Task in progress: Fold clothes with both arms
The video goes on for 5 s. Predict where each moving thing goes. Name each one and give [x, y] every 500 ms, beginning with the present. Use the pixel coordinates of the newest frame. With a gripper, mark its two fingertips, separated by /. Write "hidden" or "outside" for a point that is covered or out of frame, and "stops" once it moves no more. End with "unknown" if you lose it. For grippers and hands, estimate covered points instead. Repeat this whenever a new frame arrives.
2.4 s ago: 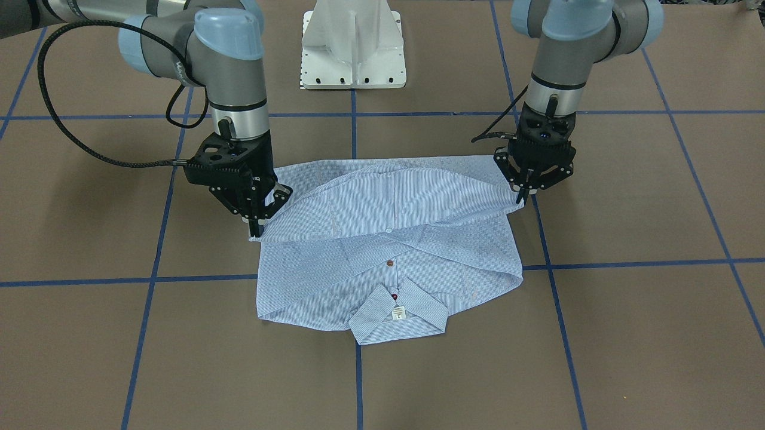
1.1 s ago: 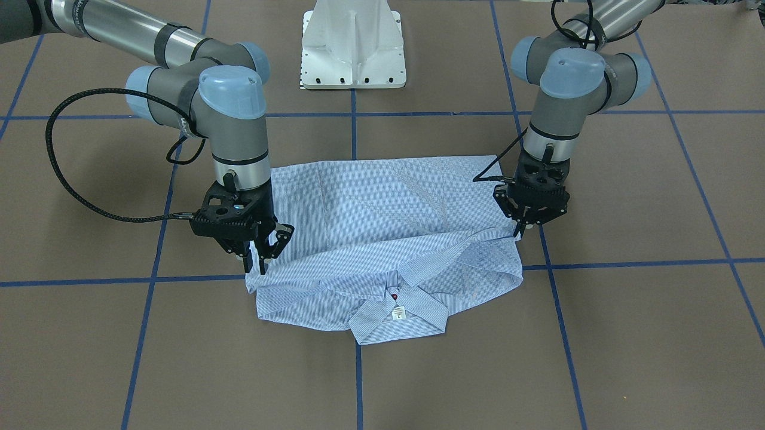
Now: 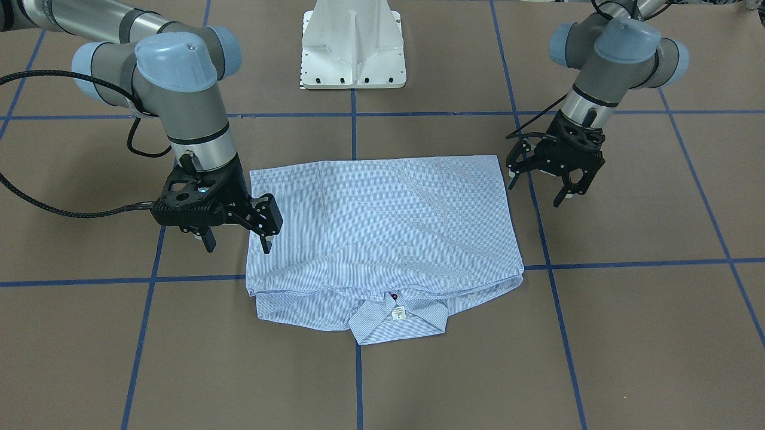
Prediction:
light blue striped shirt: [384, 241] [384, 241] [384, 241] [384, 241] [402, 248] [422, 257] [437, 274] [443, 300] stops
robot's left gripper: [552, 206]/[510, 190] [520, 182]/[483, 170] [505, 174]/[472, 164] [493, 171]/[470, 165] [489, 170]/[488, 170] [539, 205]/[538, 205] [577, 304]/[577, 304] [552, 376]/[551, 376] [554, 389]/[540, 386] [616, 366]/[559, 349] [621, 346]/[564, 329]
robot's right gripper: [267, 251]/[216, 250] [265, 248]/[213, 248] [262, 248]/[210, 247] [263, 247]/[211, 247] [263, 247]/[212, 246] [265, 246]/[214, 245] [269, 244]/[218, 243] [276, 239]/[225, 239] [288, 234]/[238, 235] [328, 217]/[282, 213] [356, 212]/[321, 197]

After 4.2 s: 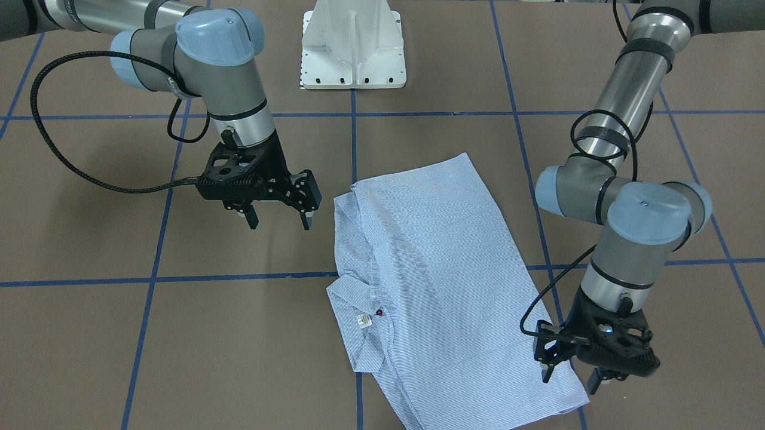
light blue striped shirt: [447, 305] [447, 305] [447, 305] [447, 305] [447, 305] [441, 300] [434, 295] [427, 290] [413, 278] [403, 270] [399, 265]
robot's left gripper: [582, 389]/[545, 379] [621, 352]/[565, 334] [622, 341]/[566, 323] [625, 330]/[570, 312] [625, 329]/[570, 311] [625, 329]/[570, 311] [624, 329]/[569, 311] [607, 313]/[553, 296] [514, 220]/[473, 202] [463, 140]/[429, 126] [453, 124]/[422, 115]
robot's right gripper: [305, 227]/[256, 227] [344, 211]/[304, 202] [361, 213]/[329, 196] [365, 209]/[334, 192] [365, 208]/[337, 193] [357, 207]/[346, 201] [354, 203]/[353, 203] [335, 191]/[335, 191] [323, 166]/[323, 166] [316, 152]/[315, 152] [315, 150]/[314, 150]

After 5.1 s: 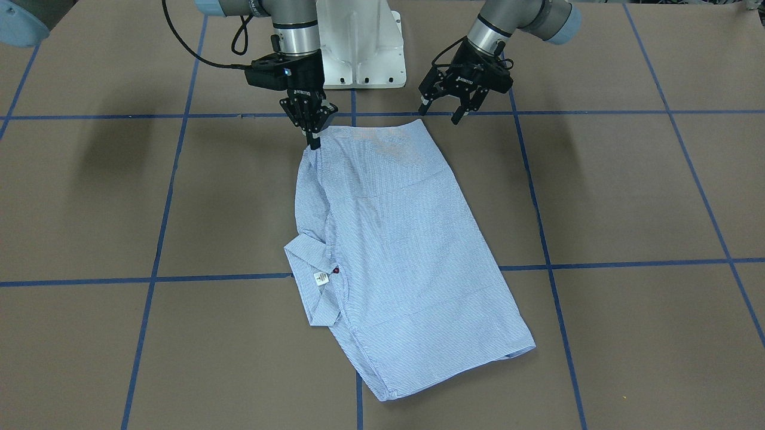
light blue striped shirt: [398, 264] [398, 264] [398, 264] [398, 264] [390, 238] [376, 195] [362, 153] [364, 171] [368, 193] [370, 198] [371, 202]
robot's left gripper: [451, 123]/[421, 115] [436, 128]/[408, 122] [431, 131]/[405, 125] [416, 130]/[410, 128] [410, 121]/[409, 120] [403, 74]/[403, 74] [411, 29]/[411, 28] [417, 100]/[416, 100] [438, 184]/[437, 184] [447, 227]/[446, 227] [450, 241]/[449, 241]
robot's right gripper: [315, 150]/[314, 149] [315, 149]/[314, 149] [315, 149]/[314, 149] [315, 149]/[314, 149] [314, 147]/[313, 147] [303, 95]/[302, 95] [282, 53]/[282, 53] [302, 103]/[301, 102] [313, 184]/[313, 184] [324, 234]/[323, 233] [324, 250]/[322, 249]

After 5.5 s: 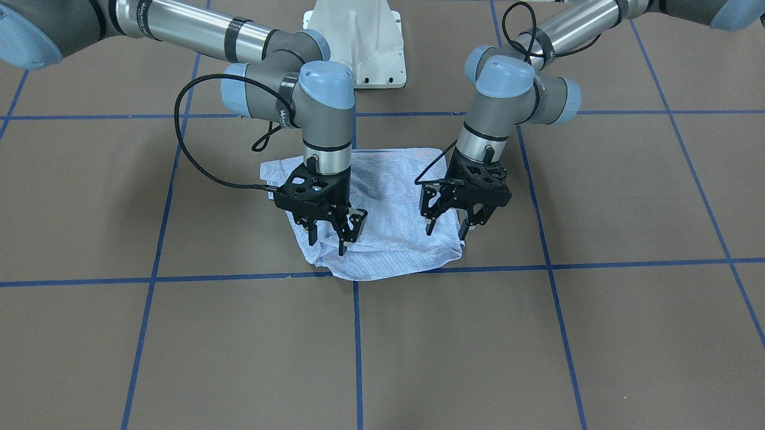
robot's left gripper: [459, 238]/[431, 234] [523, 229]/[479, 215] [658, 206]/[607, 187] outside/[726, 176] outside outside/[762, 154] outside/[764, 138] outside outside outside outside
robot's right gripper: [341, 253]/[315, 245] [326, 246]/[280, 234] [180, 222]/[125, 219] outside outside outside outside stops

